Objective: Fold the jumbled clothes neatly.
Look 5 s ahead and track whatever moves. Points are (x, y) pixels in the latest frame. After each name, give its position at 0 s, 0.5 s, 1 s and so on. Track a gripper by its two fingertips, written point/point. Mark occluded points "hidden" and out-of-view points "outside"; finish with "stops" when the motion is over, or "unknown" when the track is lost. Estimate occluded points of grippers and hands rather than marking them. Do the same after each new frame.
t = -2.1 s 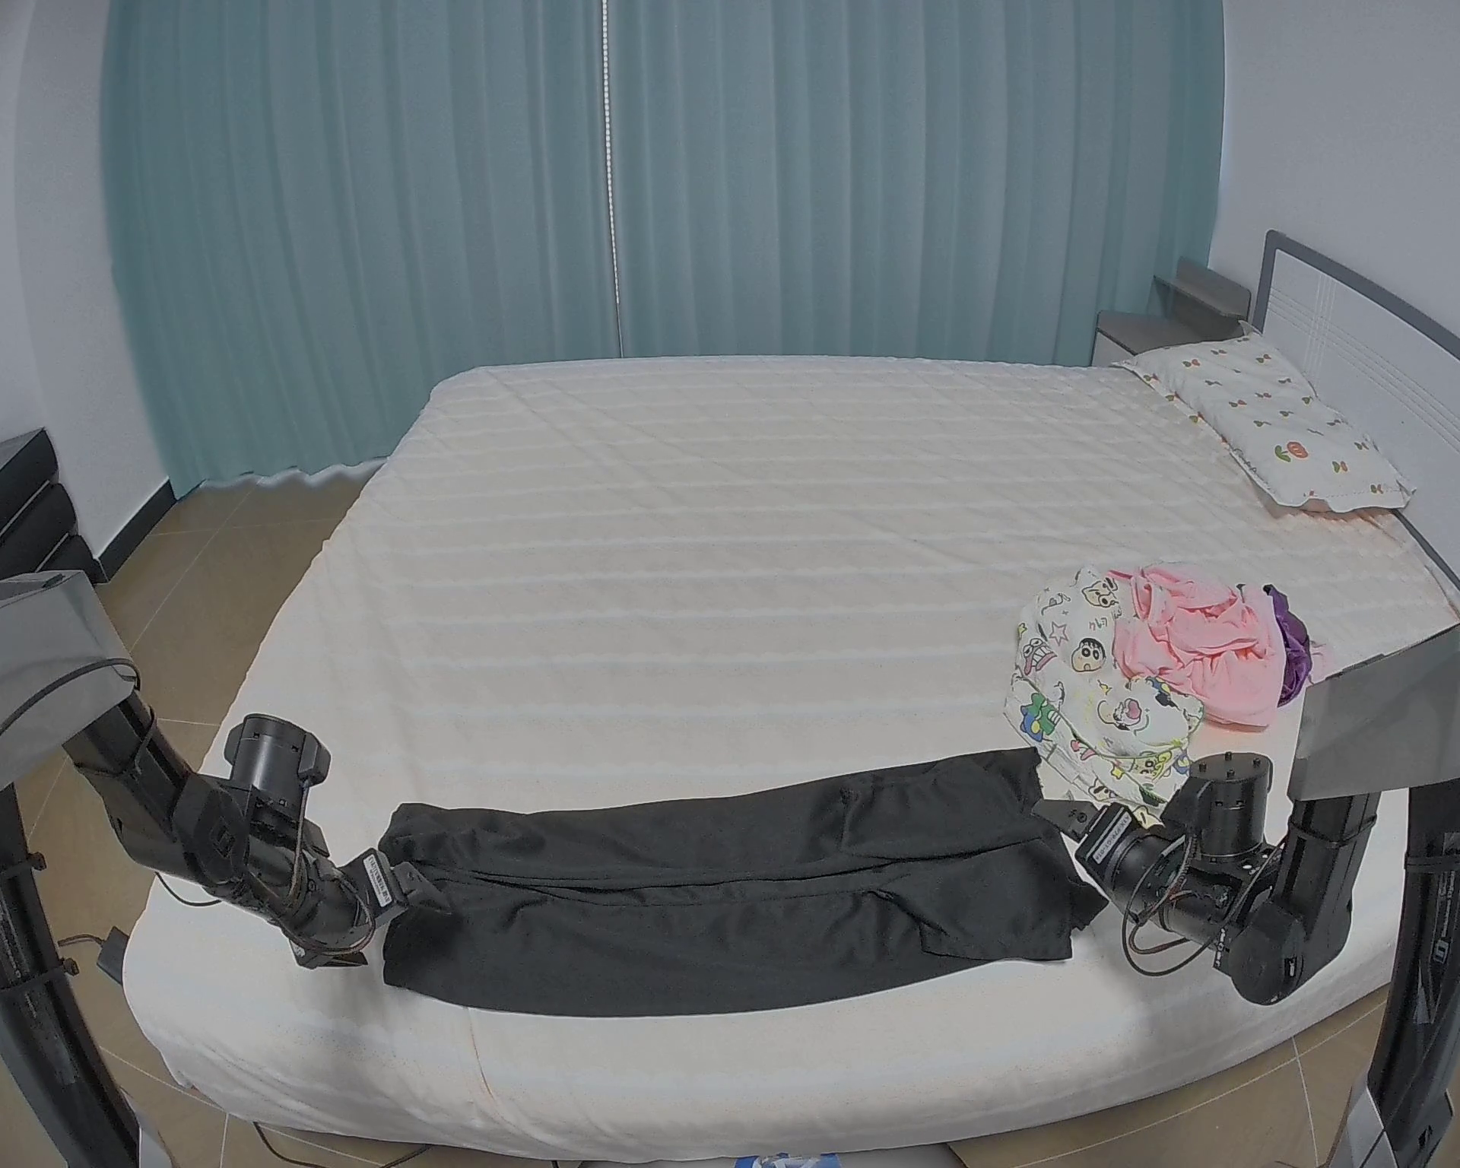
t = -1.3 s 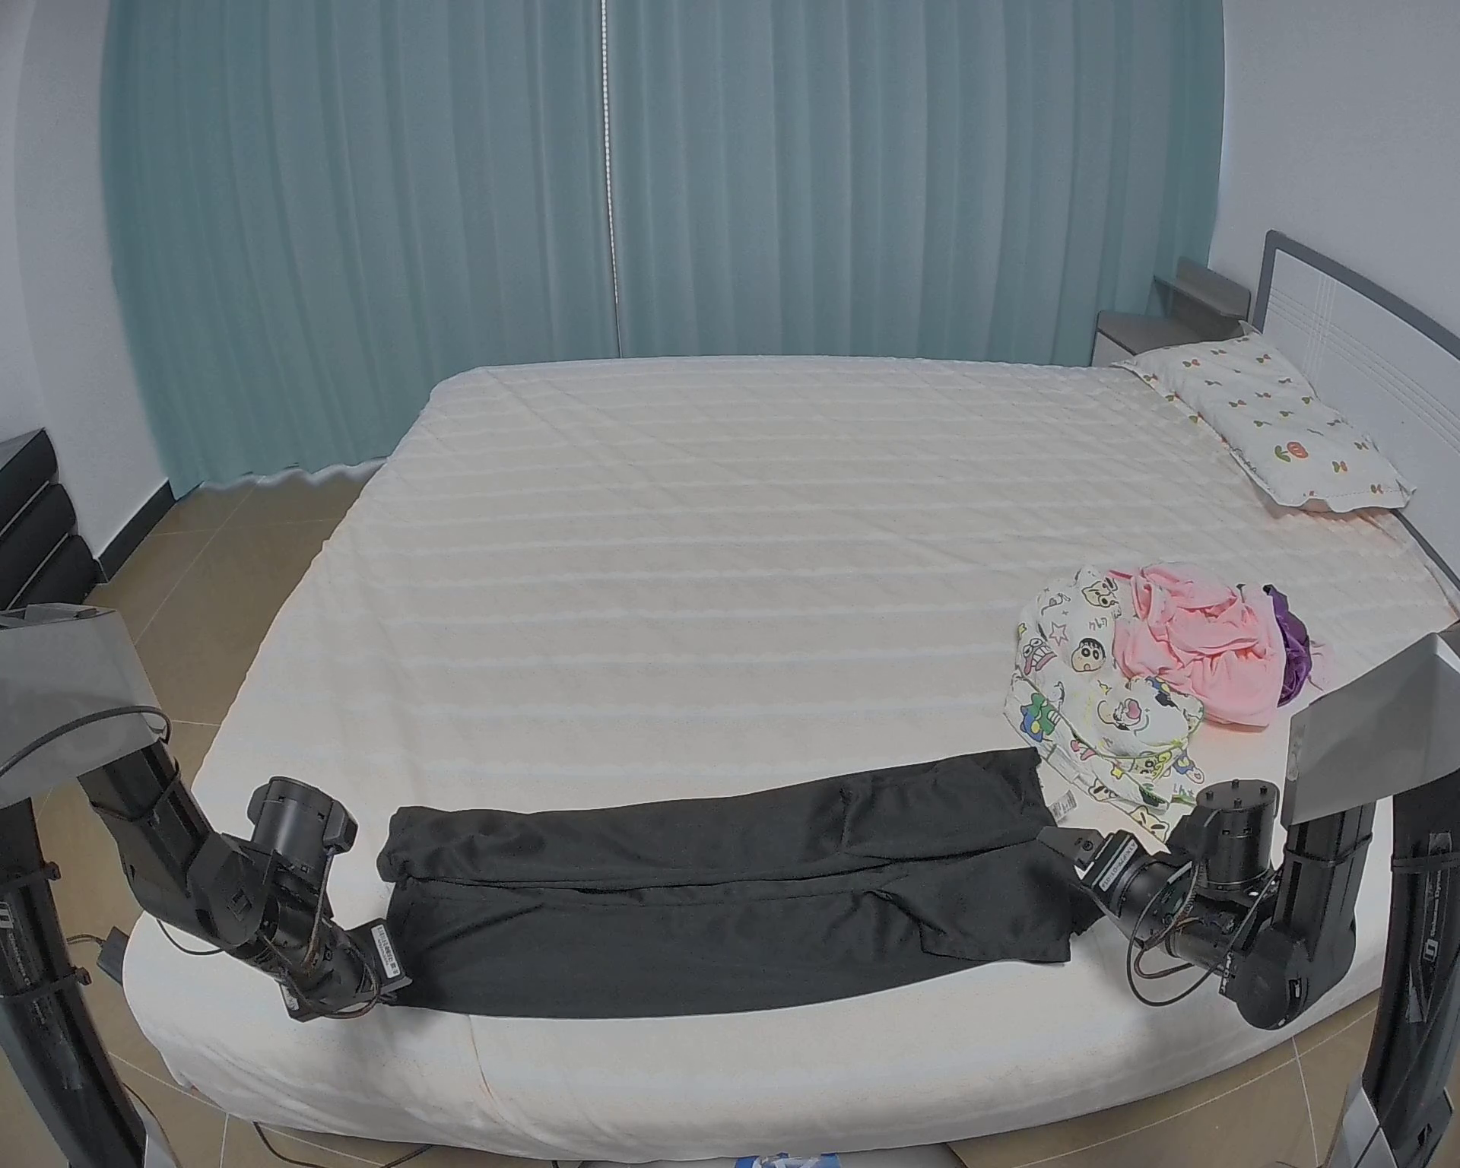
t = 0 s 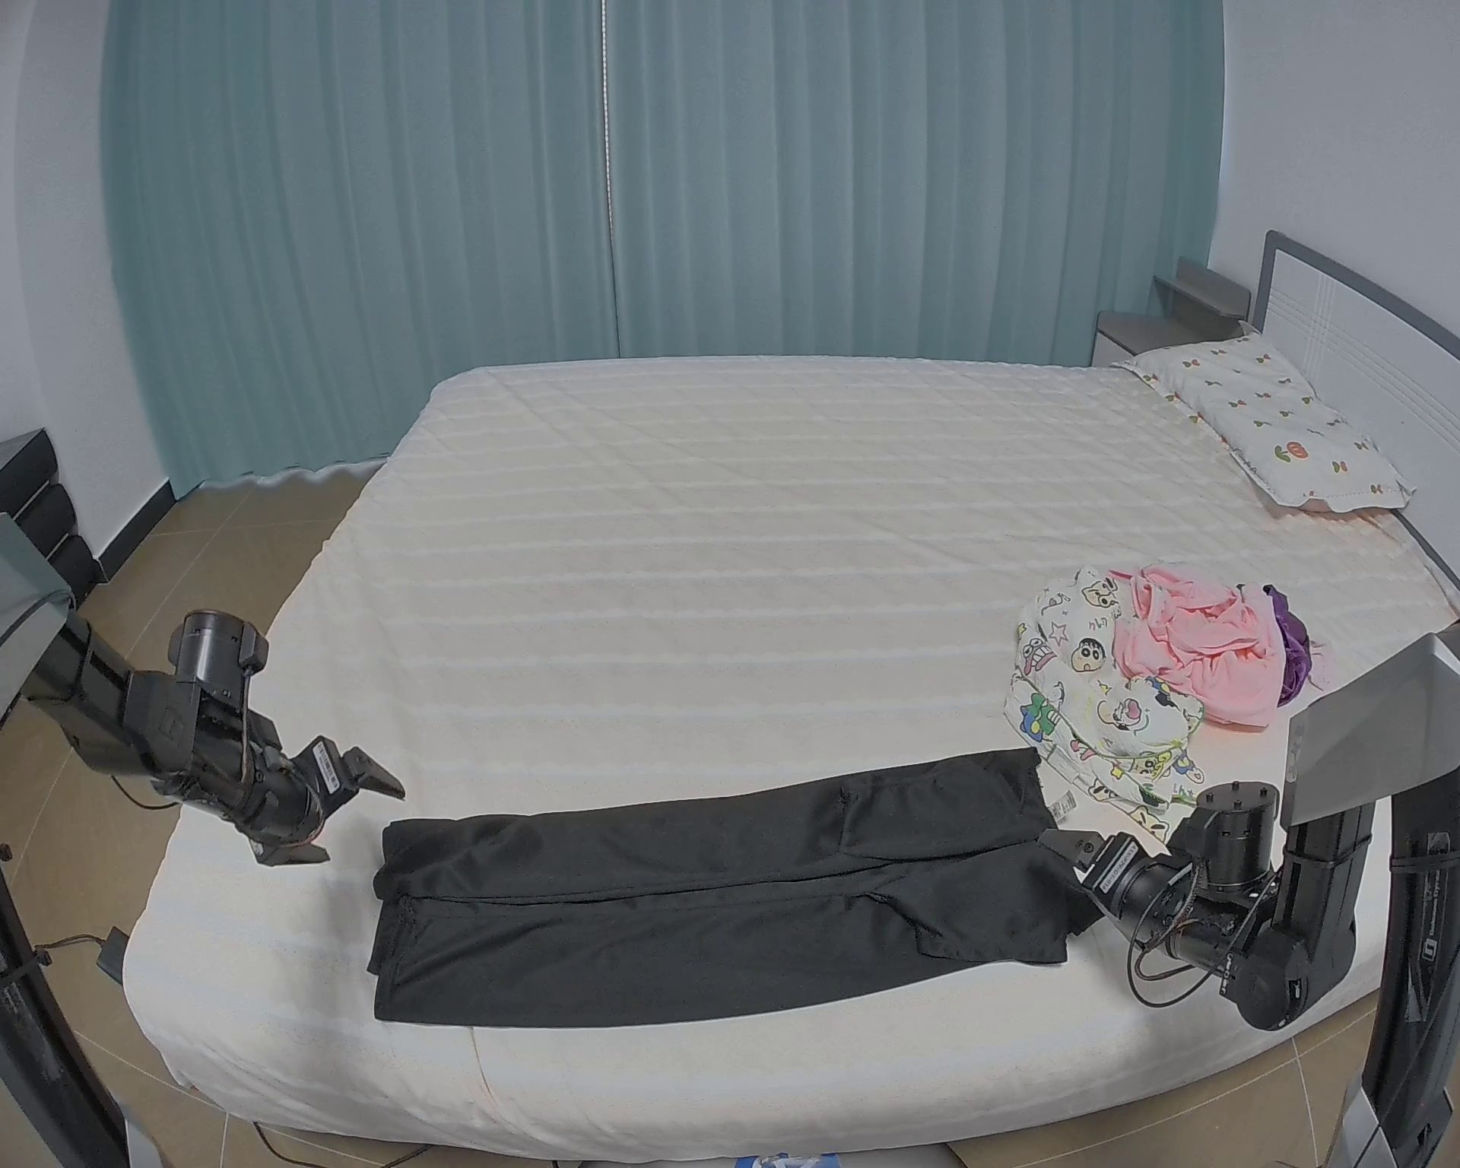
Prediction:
black trousers: (746, 894) (746, 894) (746, 894) (745, 893) (744, 892) (744, 892) (744, 892) (744, 892) (744, 892) (743, 885) (739, 849)
robot's left gripper: (333, 843)/(405, 782) (373, 829)/(445, 785) (403, 834)/(422, 824) (401, 821)/(405, 817) (368, 841)/(429, 782) (363, 851)/(425, 801) (363, 874)/(438, 851) (396, 898)/(475, 882) (430, 894)/(436, 893) (427, 893)/(433, 891) (429, 859)/(434, 856)

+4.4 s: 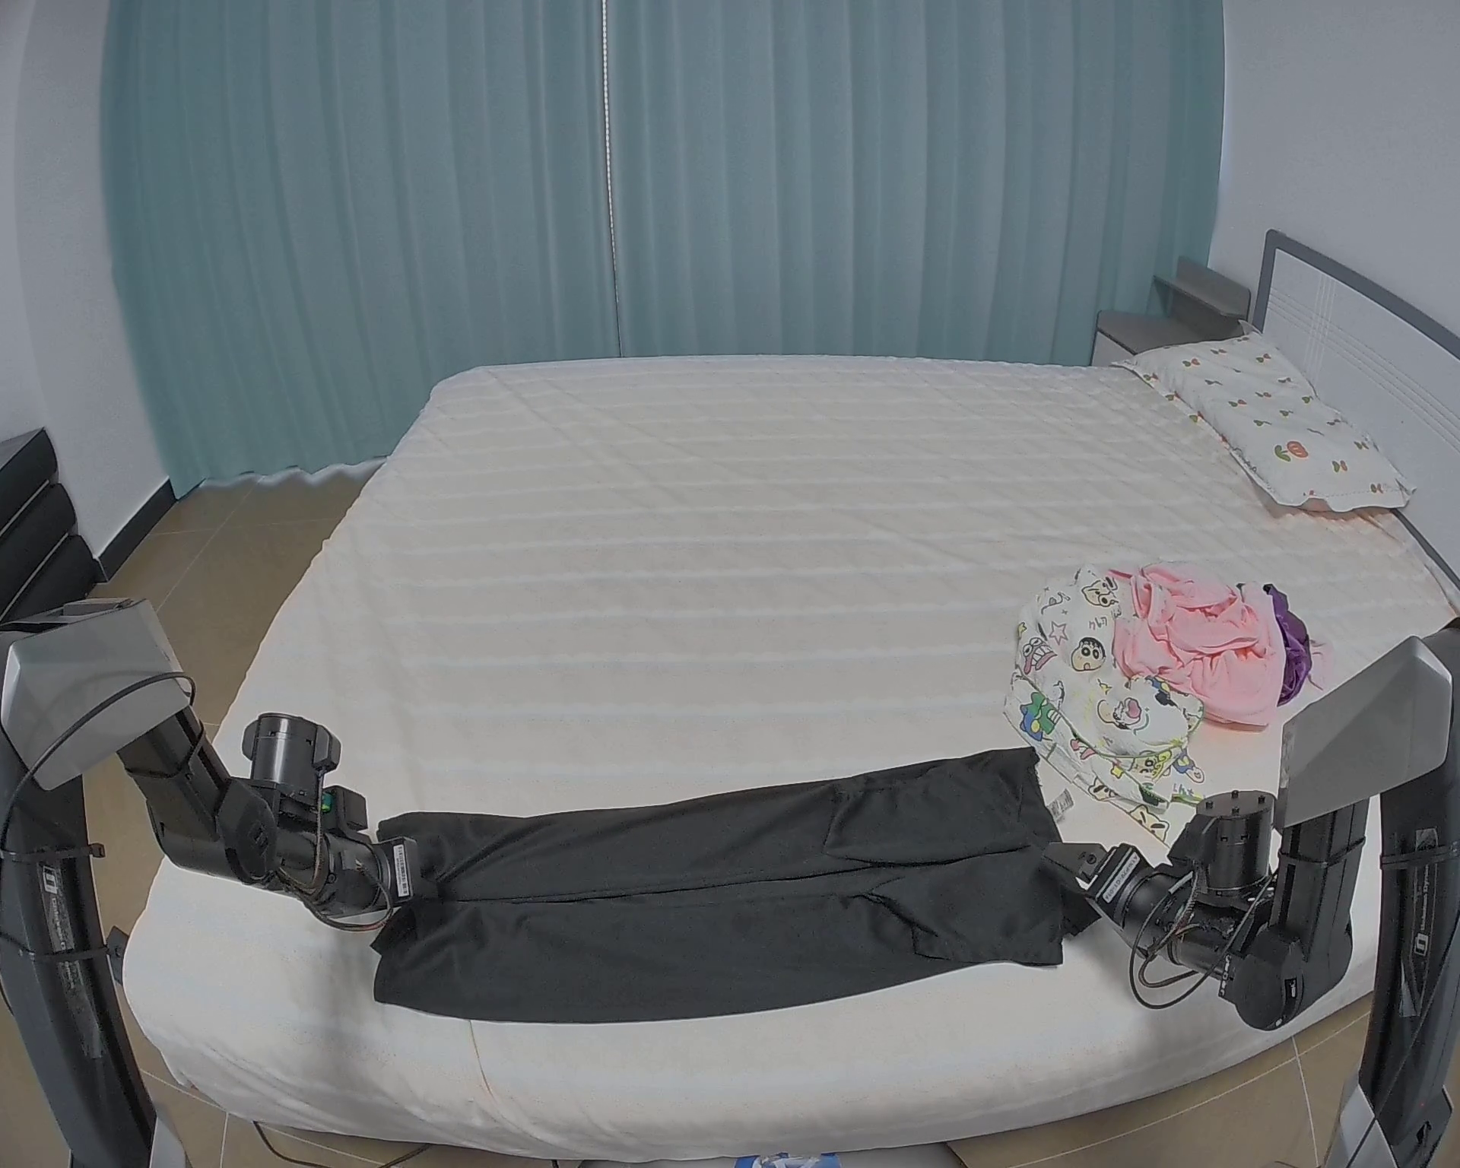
black trousers: (744, 892) (740, 856) (741, 845) (741, 842) (714, 840) (680, 837) (643, 835) (594, 836) (561, 837) (579, 837) (598, 837)
robot's left gripper: (427, 892)/(433, 891) (427, 868)/(433, 866) (448, 835)/(454, 832) (458, 824)/(464, 821) (472, 812)/(478, 809) (488, 812)/(495, 809) (576, 791)/(584, 788) (643, 763)/(650, 759) (629, 766)/(705, 720) (588, 762)/(677, 697) (492, 827)/(573, 760)

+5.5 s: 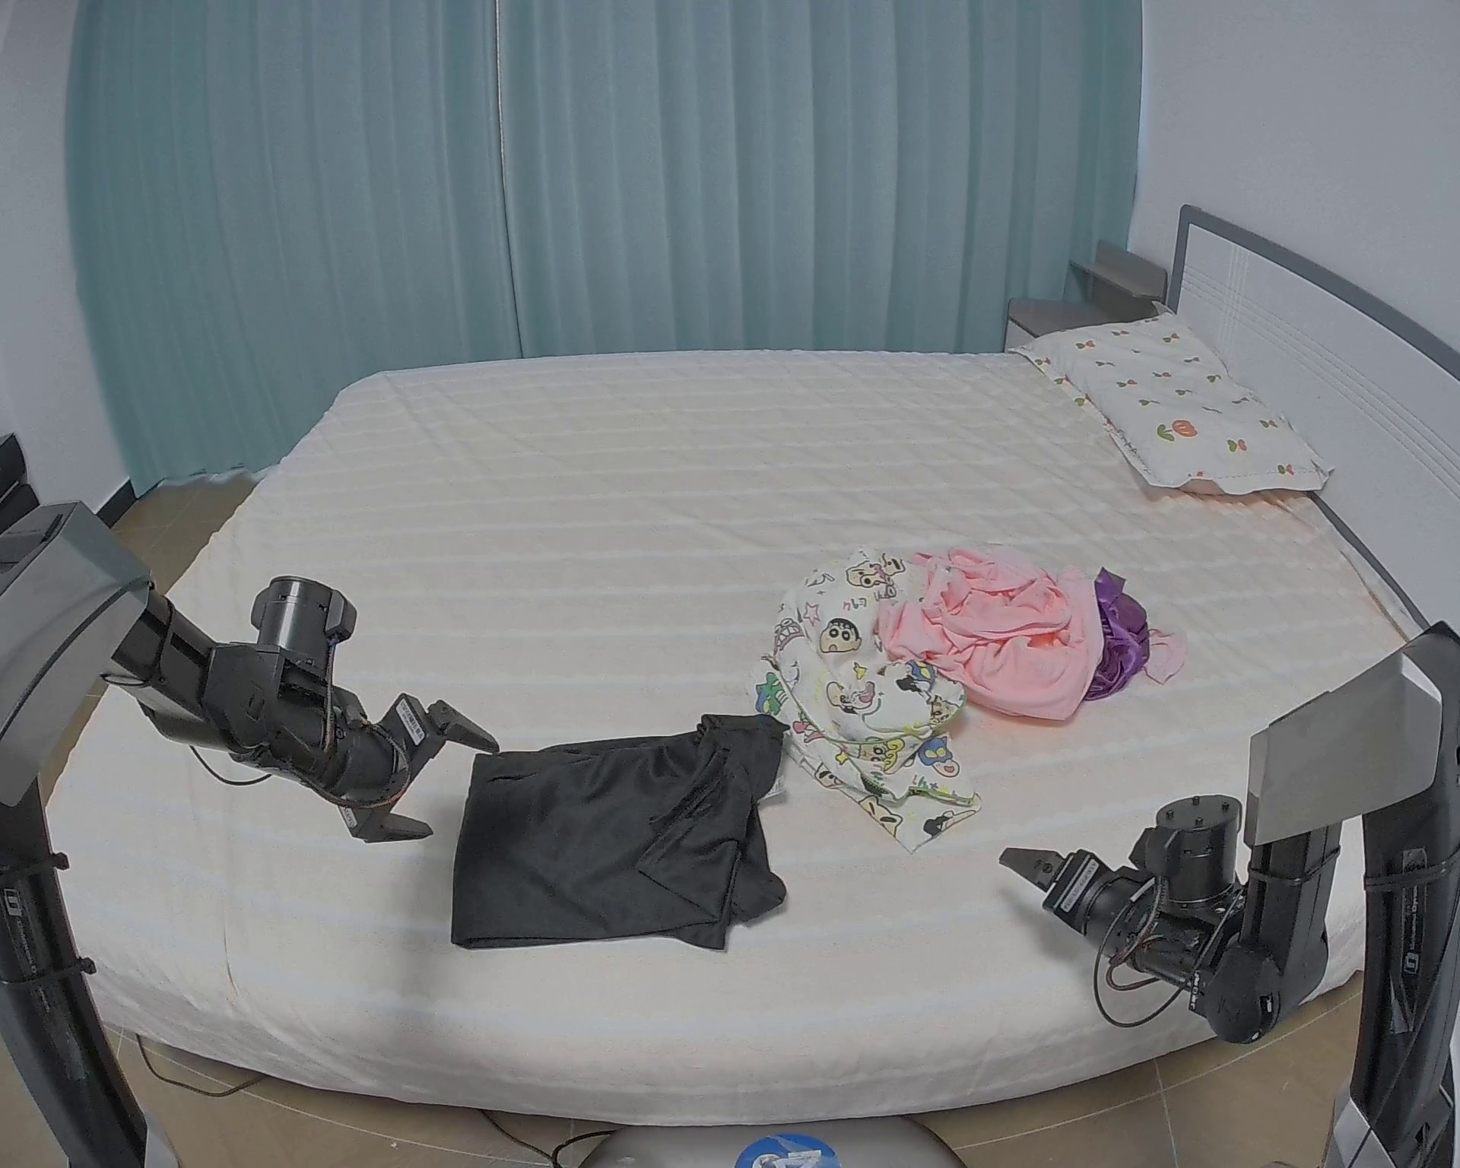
black trousers: (616, 837) (717, 837) (801, 840) (811, 851) (816, 851) (820, 851) stops
robot's left gripper: (432, 826)/(495, 746) (420, 812)/(470, 726) (416, 816)/(466, 734) stops
robot's right gripper: (1005, 849)/(1064, 896) (910, 866)/(997, 893) (845, 837)/(945, 849) (881, 851)/(982, 854) (962, 870)/(1056, 876) (1030, 864)/(1114, 877) (980, 808)/(1066, 821) (907, 766)/(998, 777) (955, 759)/(1039, 783) (1012, 766)/(1091, 796) (981, 830)/(1055, 851)

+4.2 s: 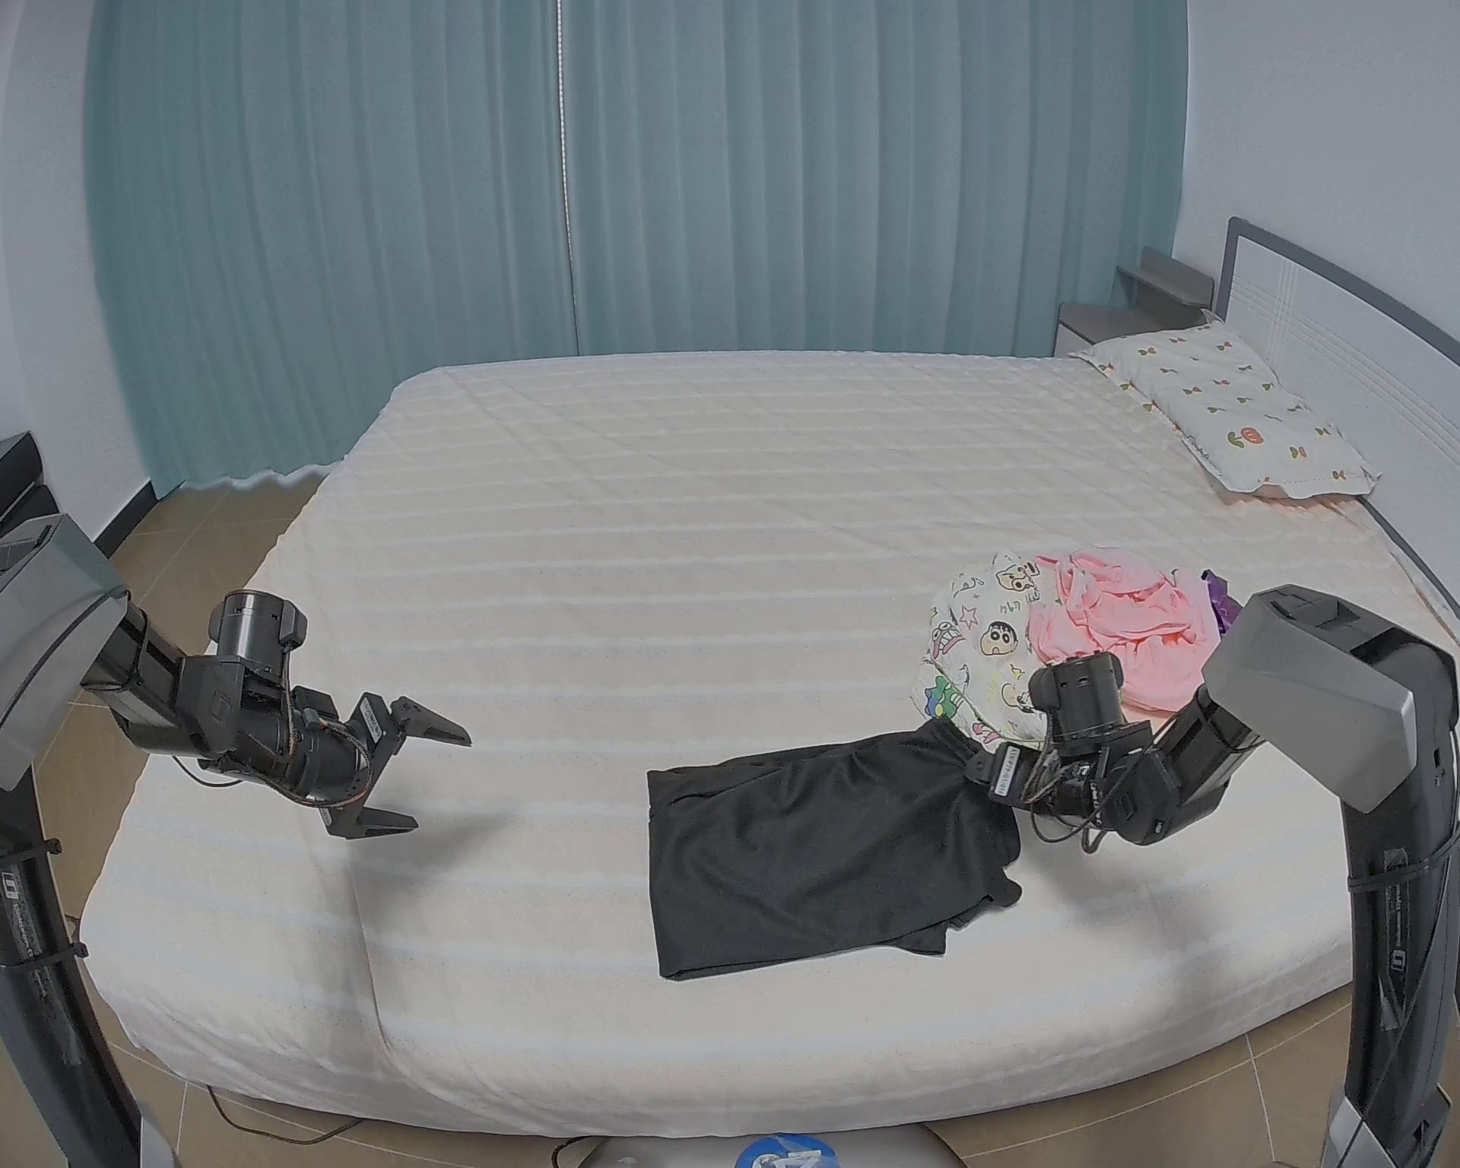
robot's right gripper: (987, 764)/(1069, 790) (1002, 770)/(1078, 802) (970, 841)/(1041, 860) (1012, 875)/(1016, 875) (979, 821)/(1054, 835) (950, 725)/(1019, 760) (973, 737)/(977, 740) (995, 721)/(999, 725) (1005, 721)/(1018, 733) (1002, 724)/(1061, 777) (968, 787)/(1036, 818)

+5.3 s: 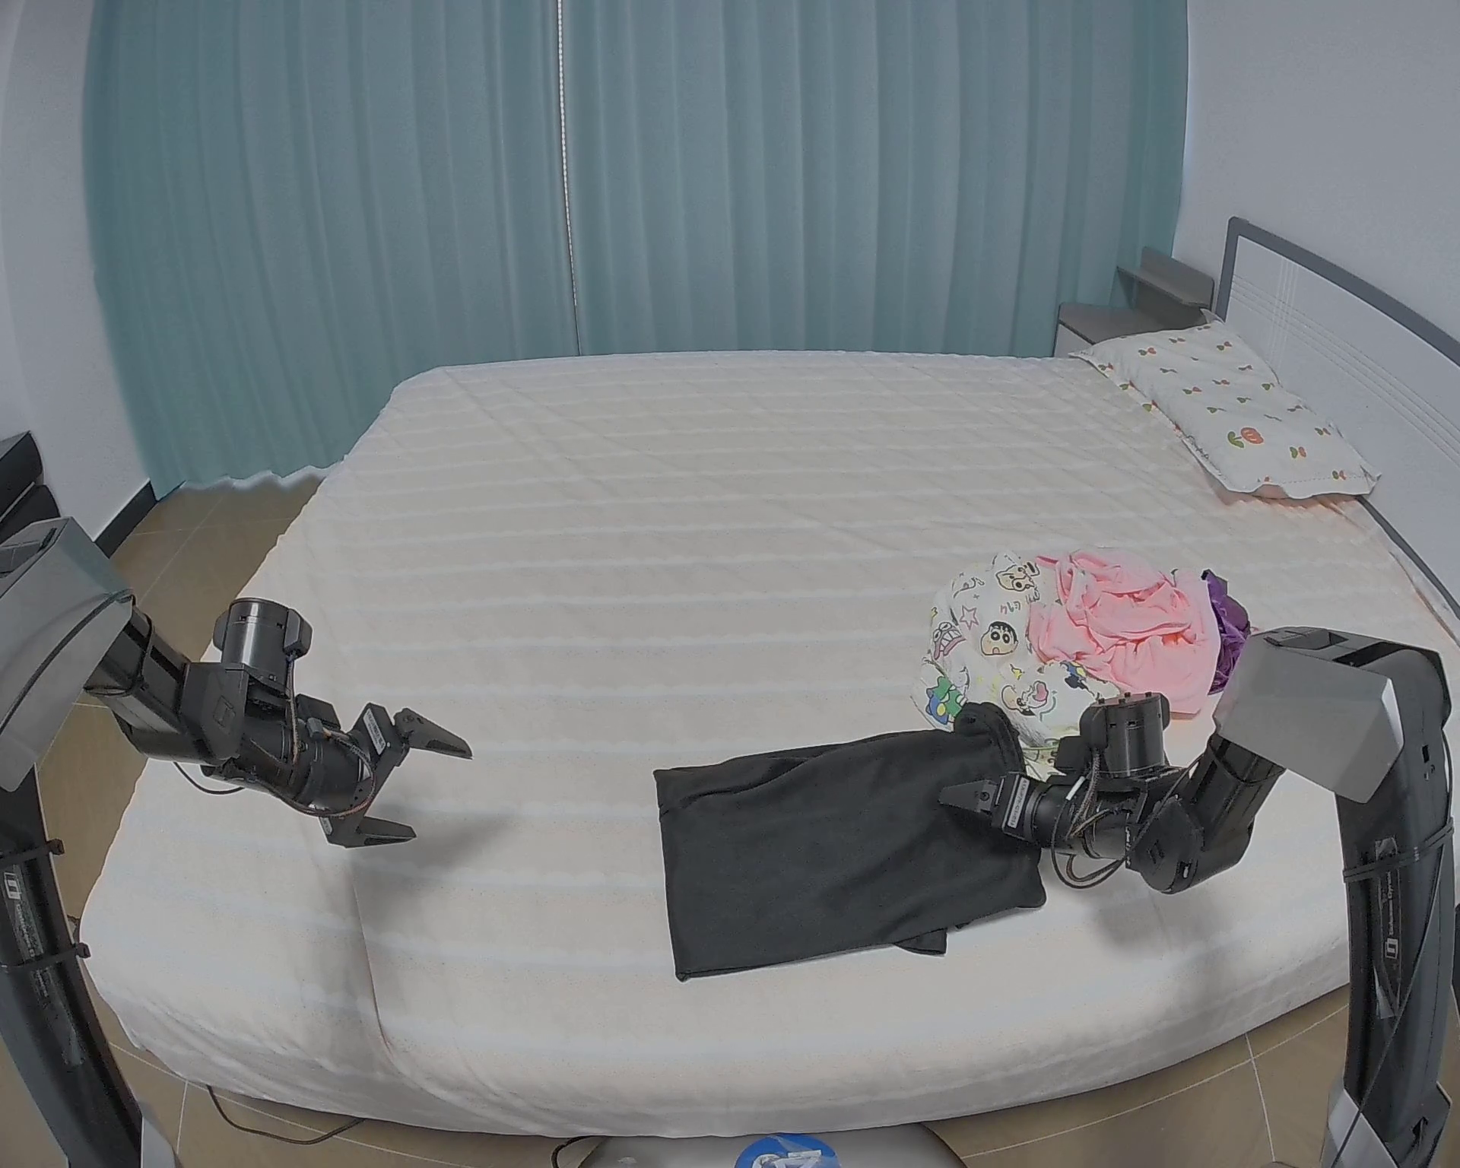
black trousers: (846, 849) (848, 850) (856, 853) (890, 859) (904, 851) (917, 844) (940, 819) (956, 806) (970, 796) stops
robot's right gripper: (942, 788)/(1007, 813) (907, 809)/(953, 820) (950, 812)/(956, 815) (996, 817)/(1002, 819) (1015, 816)/(1020, 819) (1016, 809)/(1021, 811) (1044, 777)/(1049, 780) (1050, 751)/(1055, 755) (1070, 727)/(1075, 730) stops

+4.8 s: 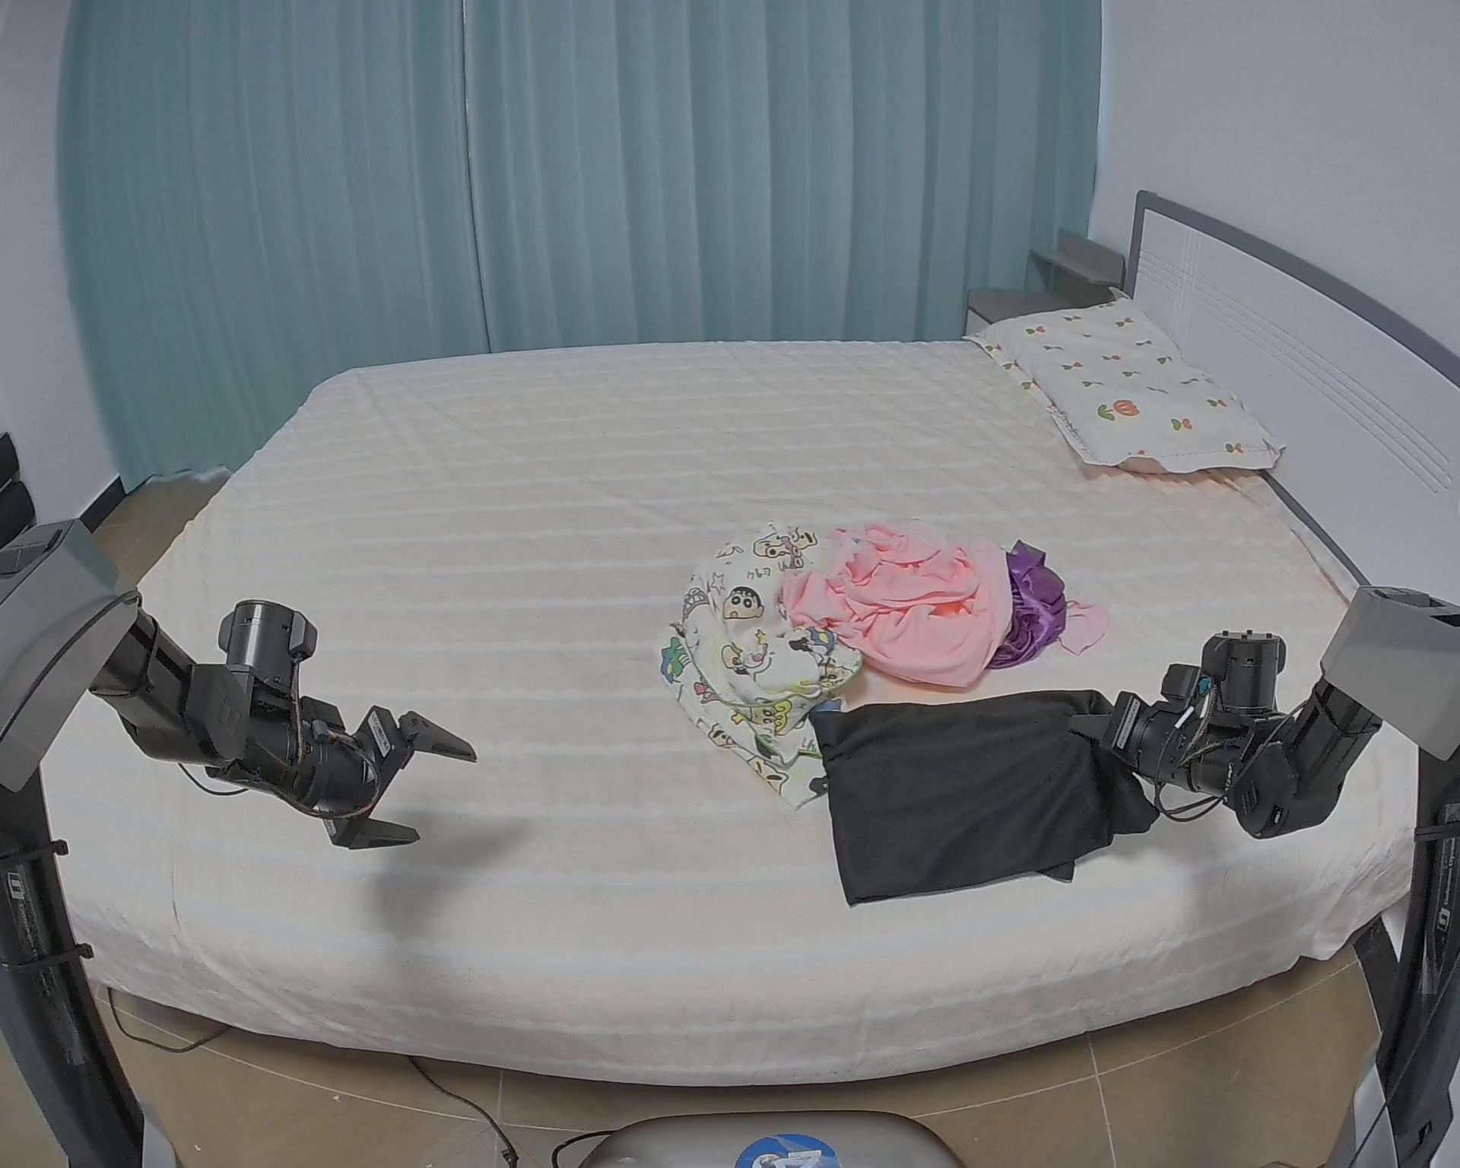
black trousers: (983, 792) (979, 800) (975, 808) (975, 810) (976, 810) (976, 810) (974, 810) (930, 817) (886, 825) (842, 833) (803, 867)
robot's left gripper: (418, 832)/(472, 755) (418, 832)/(472, 755) (419, 837)/(484, 769) (423, 842)/(488, 774) (423, 842)/(488, 774) (424, 842)/(488, 774) (450, 839)/(513, 764) (483, 840)/(545, 758) stops
robot's right gripper: (1077, 719)/(1081, 723) (1046, 728)/(1091, 755) (1073, 728)/(1123, 771) (1079, 736)/(1131, 777) (1101, 759)/(1163, 788) (1119, 767)/(1173, 801) (1132, 782)/(1177, 818) (1116, 754)/(1156, 802) (1041, 739)/(1080, 795) (1016, 763)/(1063, 813) (987, 765)/(1037, 813)

